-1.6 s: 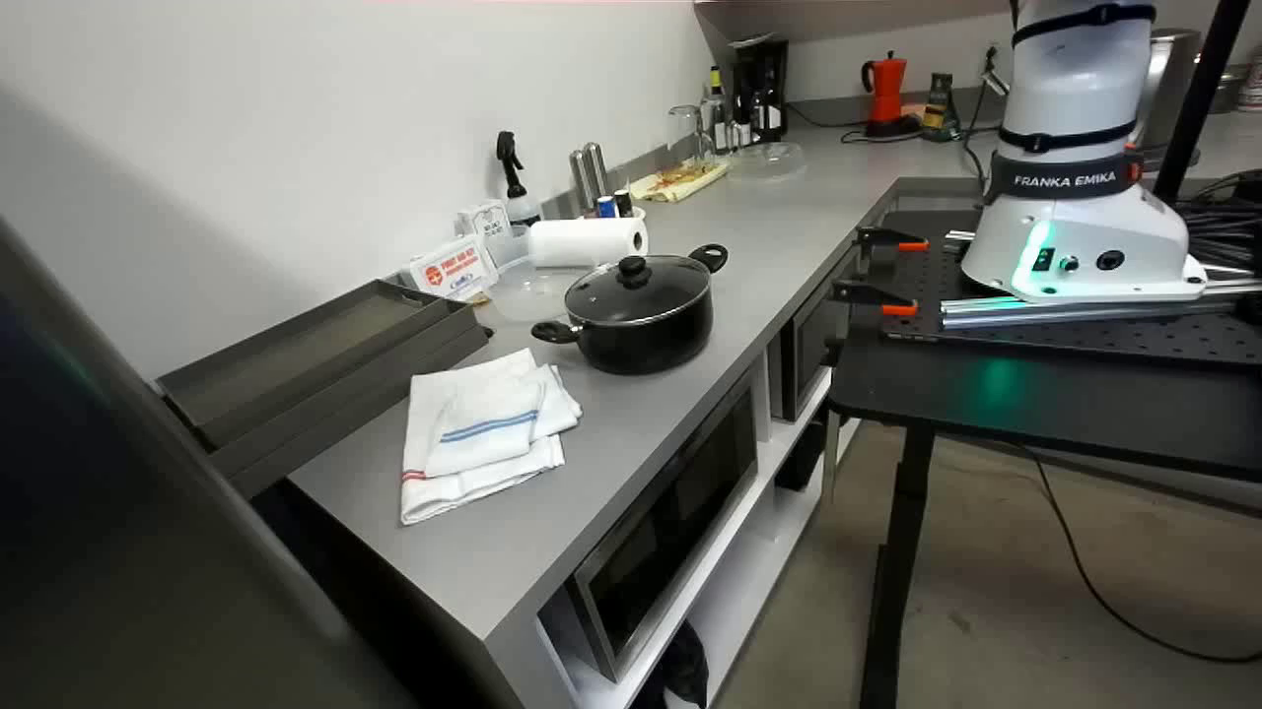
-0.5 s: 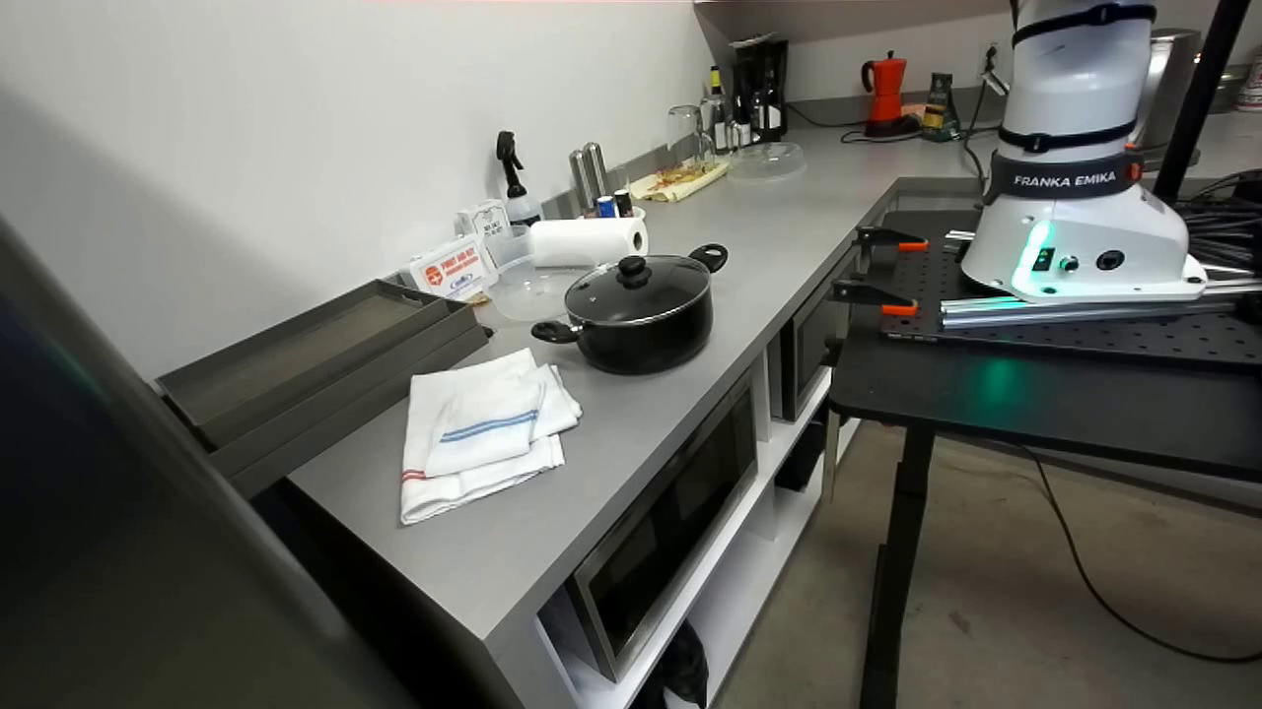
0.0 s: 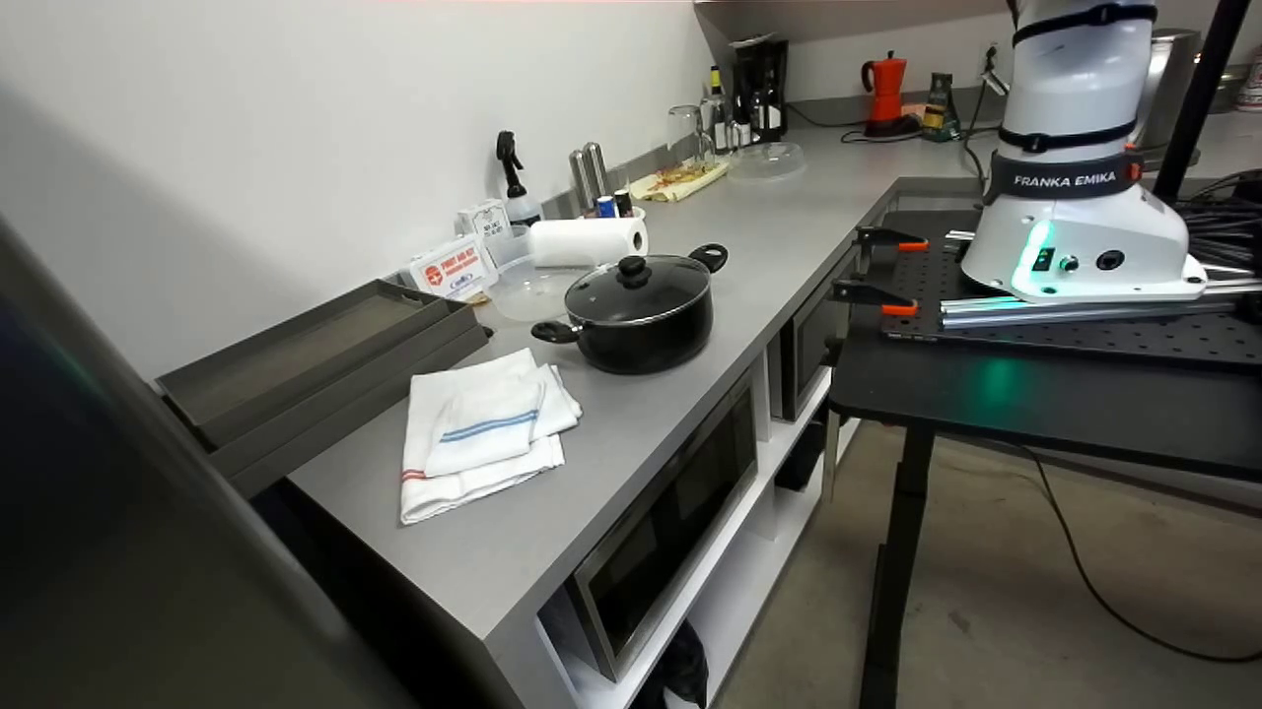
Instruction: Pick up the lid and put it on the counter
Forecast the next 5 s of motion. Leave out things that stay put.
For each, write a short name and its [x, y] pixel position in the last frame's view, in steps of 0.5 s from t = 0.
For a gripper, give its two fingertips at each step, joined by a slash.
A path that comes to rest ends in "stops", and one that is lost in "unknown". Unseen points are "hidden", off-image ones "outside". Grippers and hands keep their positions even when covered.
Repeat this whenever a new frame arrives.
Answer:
gripper: outside [735, 36]/[708, 51] [678, 96]/[650, 113] [646, 141]/[618, 161] [633, 169]/[606, 190] [627, 192]/[599, 213] [626, 212]/[598, 233] [630, 229]/[602, 250] [637, 240]/[609, 260] [648, 248]/[621, 269] [652, 252]/[626, 273]

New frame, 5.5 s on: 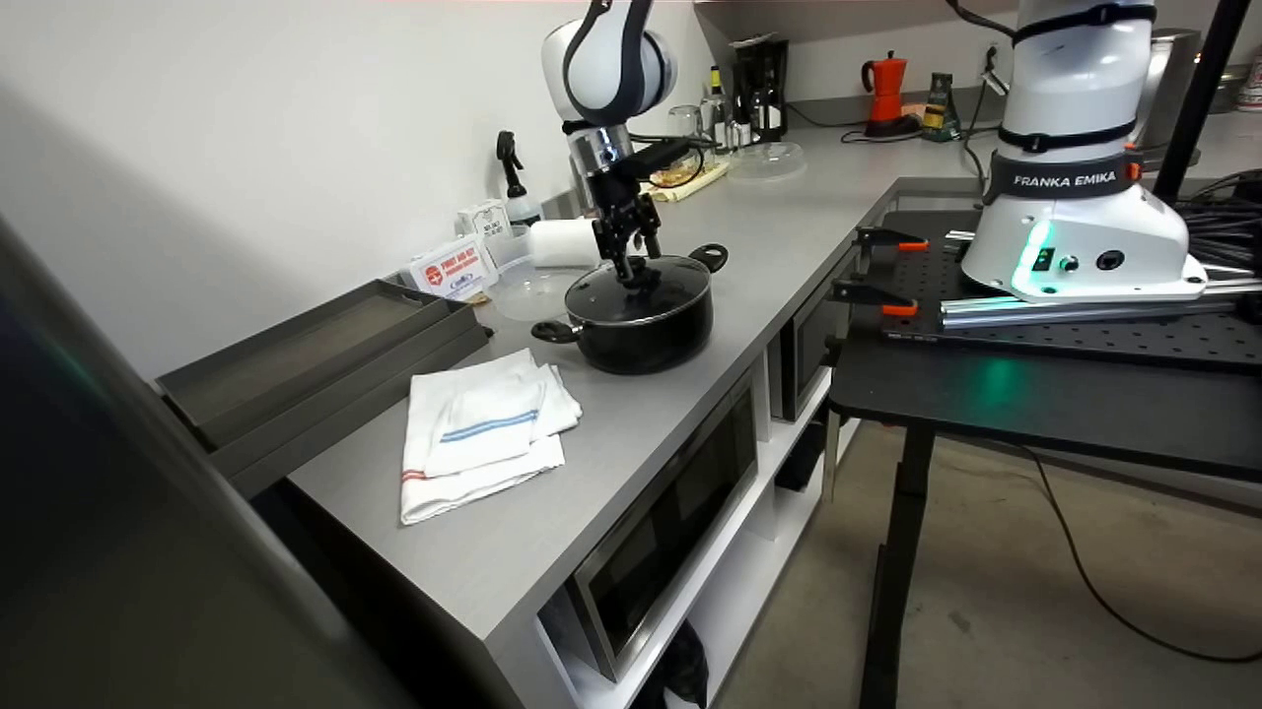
glass lid with black knob: [637, 288] [637, 288] [636, 288] [633, 289] [633, 287] [630, 275] [625, 250] [627, 223] [632, 200] [637, 177] [641, 167]
gripper: [654, 259]/[629, 280] [651, 260]/[625, 281] [643, 264]/[624, 280] [640, 267]/[626, 278] [640, 265]/[626, 277] [637, 251]/[624, 263] [633, 225]/[619, 236] [637, 199]/[622, 209] [642, 177]/[625, 185] [649, 157]/[629, 163] [654, 150]/[633, 154]

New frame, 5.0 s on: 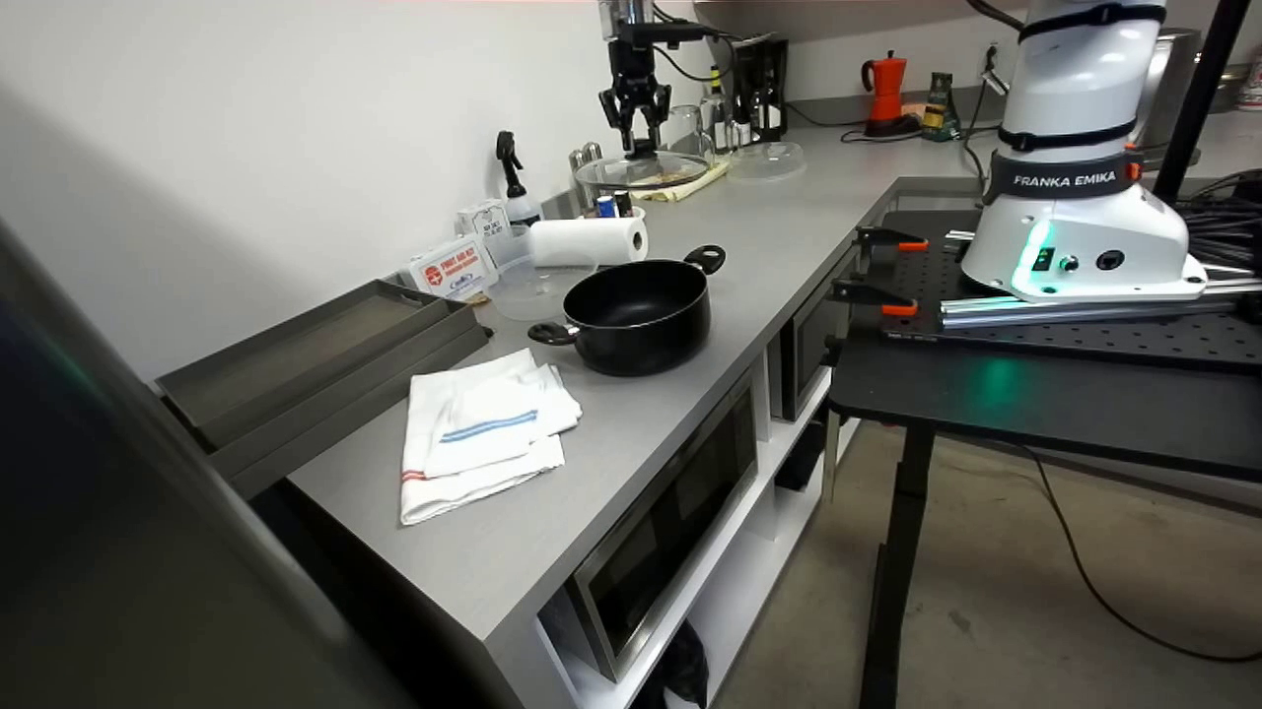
glass lid with black knob: [641, 167] [642, 161] [642, 156] [643, 159] [643, 181] [646, 195] [654, 200] [664, 213] [673, 225] stops
gripper: [654, 150]/[633, 154] [656, 146]/[633, 146] [660, 142]/[636, 140] [658, 145]/[634, 142] [658, 171]/[634, 168] [658, 183]/[635, 183] [666, 185]/[644, 185] [675, 198]/[654, 199] [681, 214]/[660, 216] stops

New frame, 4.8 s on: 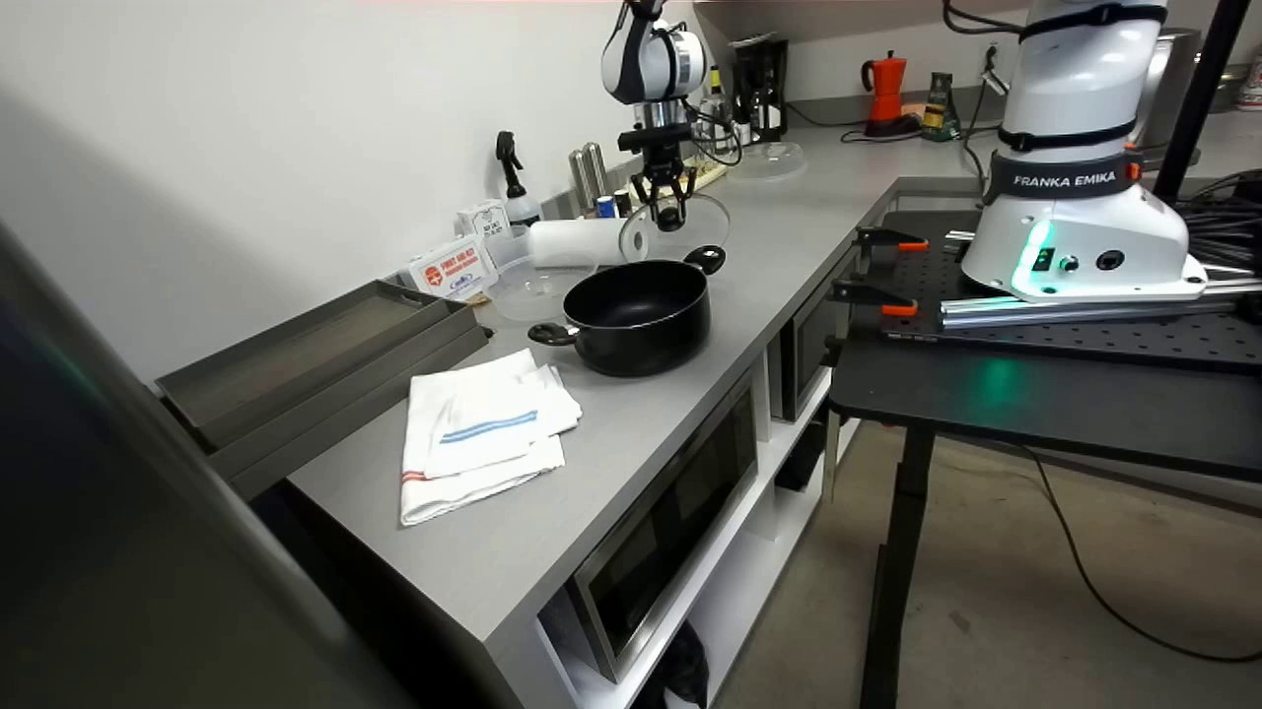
glass lid with black knob: [674, 228] [677, 226] [684, 228] [699, 236] [706, 242] [704, 259] [706, 267] stops
gripper: [681, 220]/[660, 223] [681, 216]/[660, 218] [693, 216]/[671, 218] [708, 224]/[686, 227] [713, 233]/[692, 236] [712, 248]/[691, 251] stops

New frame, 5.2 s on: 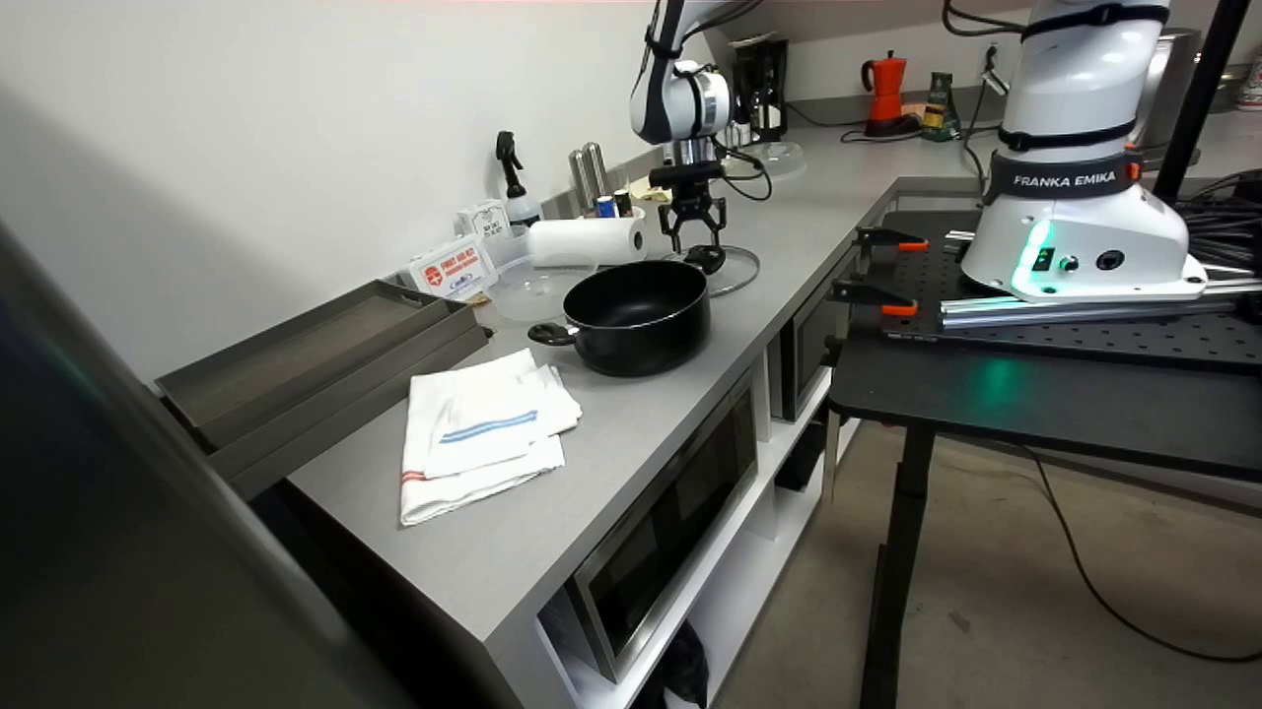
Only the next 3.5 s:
gripper: [714, 250]/[681, 254] [716, 246]/[676, 250] [714, 244]/[674, 248] [706, 224]/[665, 227] [705, 197]/[662, 198] [707, 170]/[663, 170] [709, 145]/[667, 143] [711, 133]/[672, 127]

